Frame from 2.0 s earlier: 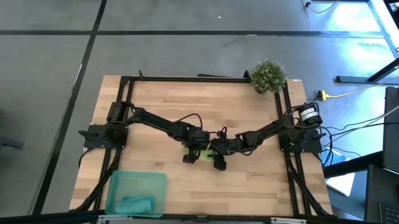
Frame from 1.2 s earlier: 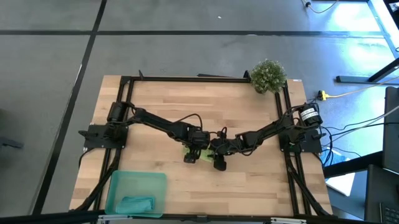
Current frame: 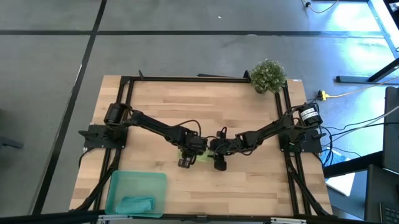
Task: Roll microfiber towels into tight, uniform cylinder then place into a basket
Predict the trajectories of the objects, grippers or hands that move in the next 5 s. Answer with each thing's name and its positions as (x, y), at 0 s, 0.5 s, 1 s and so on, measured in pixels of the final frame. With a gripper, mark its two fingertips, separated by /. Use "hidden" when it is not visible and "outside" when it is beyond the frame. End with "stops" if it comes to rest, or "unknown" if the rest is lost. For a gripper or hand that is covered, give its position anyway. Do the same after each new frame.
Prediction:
rolled lime green towel: (196, 154) (191, 155) (177, 155) (151, 168) (137, 181) (135, 187) (136, 188) stops
robot's left gripper: (193, 154)/(193, 155) (189, 153)/(189, 154) (173, 154)/(173, 156) (147, 167)/(147, 168) (133, 186)/(133, 187) (135, 189)/(135, 190) (136, 190)/(136, 192) (137, 190)/(136, 191) (135, 191)/(134, 194) (136, 188)/(132, 199) (135, 186)/(130, 203)
robot's right gripper: (208, 156)/(208, 149) (208, 158)/(208, 150) (201, 160)/(200, 151) (198, 161)/(197, 152) (174, 166)/(172, 157) (160, 179)/(156, 170) stops

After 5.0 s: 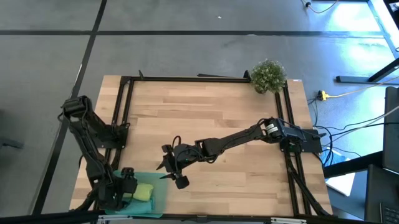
robot's left gripper: (135, 186)/(130, 203) (135, 180)/(129, 198) (144, 172)/(137, 191) (144, 172)/(137, 191) (151, 163)/(147, 183) (154, 142)/(150, 162) (148, 127)/(145, 146) (147, 122)/(143, 141) (153, 121)/(151, 139) (156, 124)/(155, 142) (157, 124)/(155, 142)
robot's right gripper: (160, 178)/(157, 170) (160, 178)/(157, 170) (160, 178)/(157, 170) (156, 171)/(155, 165) (162, 161)/(162, 160) (184, 153)/(184, 153) (197, 137)/(197, 137) (216, 134)/(216, 134) (248, 133)/(248, 133) (260, 133)/(260, 133) (256, 137)/(256, 137)

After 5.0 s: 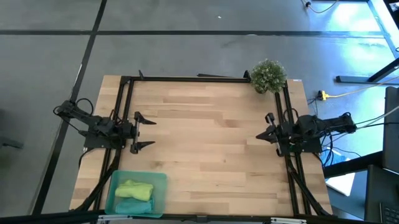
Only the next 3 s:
robot's right gripper: (256, 137)/(256, 137) (254, 145)/(254, 144) stops

